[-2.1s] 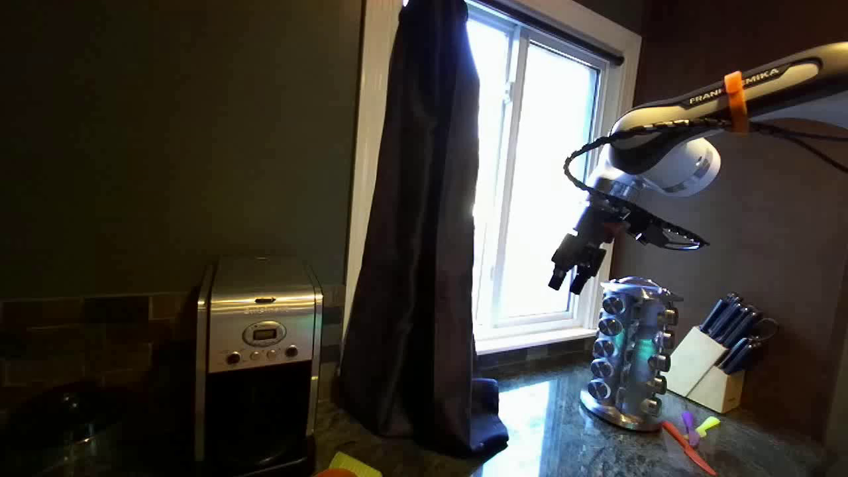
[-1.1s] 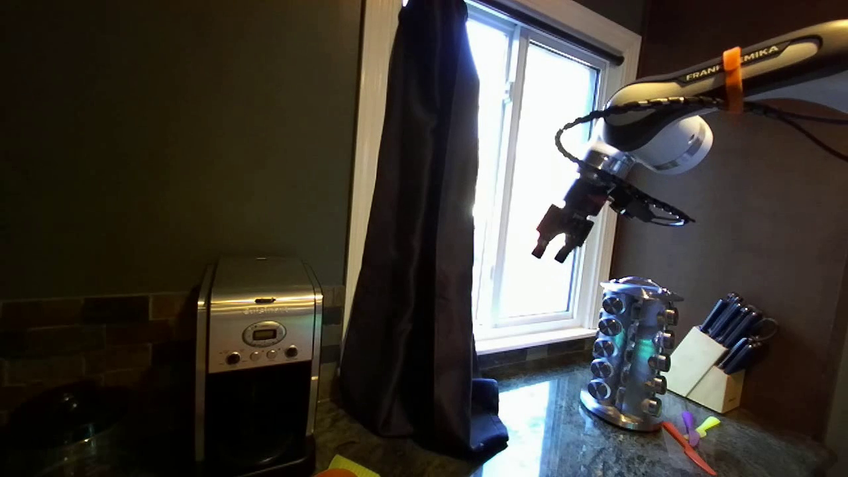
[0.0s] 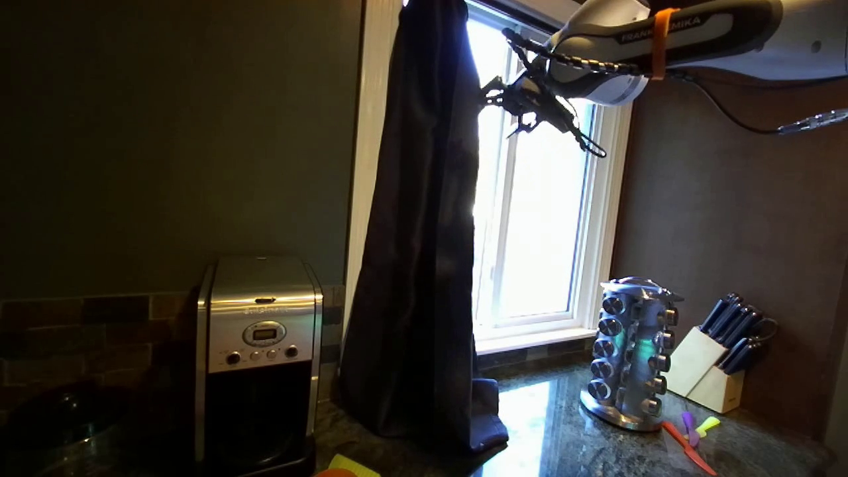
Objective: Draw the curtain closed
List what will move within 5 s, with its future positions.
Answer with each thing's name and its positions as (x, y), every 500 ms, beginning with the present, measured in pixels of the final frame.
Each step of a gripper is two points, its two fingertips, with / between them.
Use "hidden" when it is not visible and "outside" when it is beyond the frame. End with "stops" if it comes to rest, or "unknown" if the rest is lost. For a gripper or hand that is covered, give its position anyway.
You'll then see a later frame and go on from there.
dark curtain: (421, 242) (421, 242) (421, 242) (421, 242) (421, 242) (420, 242) (422, 239) (432, 234) (446, 230) (457, 228) (461, 228)
black robot gripper: (473, 118)/(507, 136) (469, 95)/(502, 118) (467, 94)/(499, 115) (453, 84)/(483, 105) (454, 89)/(474, 103) (456, 94)/(464, 101) (463, 91)/(467, 95) (491, 90)/(495, 94) (520, 104)/(524, 107) (538, 116)/(542, 120) (543, 129)/(547, 133)

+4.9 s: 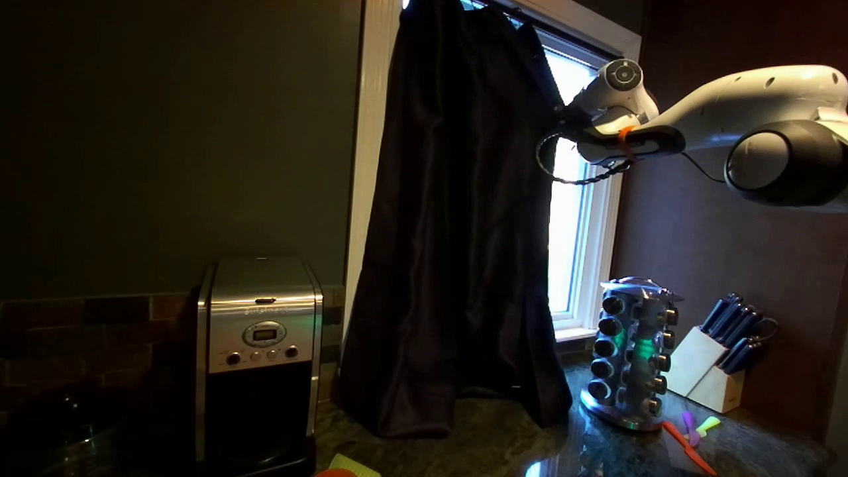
dark curtain: (461, 228) (464, 227) (470, 223) (477, 221) (479, 221) (479, 221) (478, 221) (478, 221) (481, 221) (488, 221) (492, 221)
black robot gripper: (543, 129)/(547, 133) (549, 130)/(553, 134) (571, 137)/(575, 141) (582, 134)/(586, 138) (585, 134)/(589, 138) (585, 134)/(588, 138) (579, 132)/(583, 135) (575, 132)/(579, 136) (581, 149)/(585, 153) (599, 155)/(603, 159) (608, 158)/(612, 162)

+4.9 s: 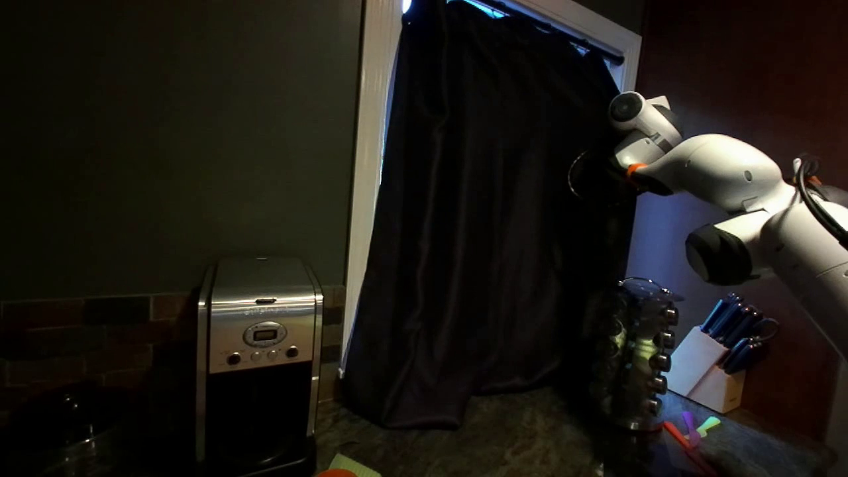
black robot gripper: (608, 156)/(612, 160) (609, 161)/(613, 165) (609, 165)/(613, 169) (605, 169)/(609, 173) (592, 171)/(596, 175) (585, 169)/(591, 174) (578, 161)/(598, 174) (577, 147)/(605, 162) (588, 135)/(617, 149) (594, 139)/(622, 152) (598, 142)/(625, 154)

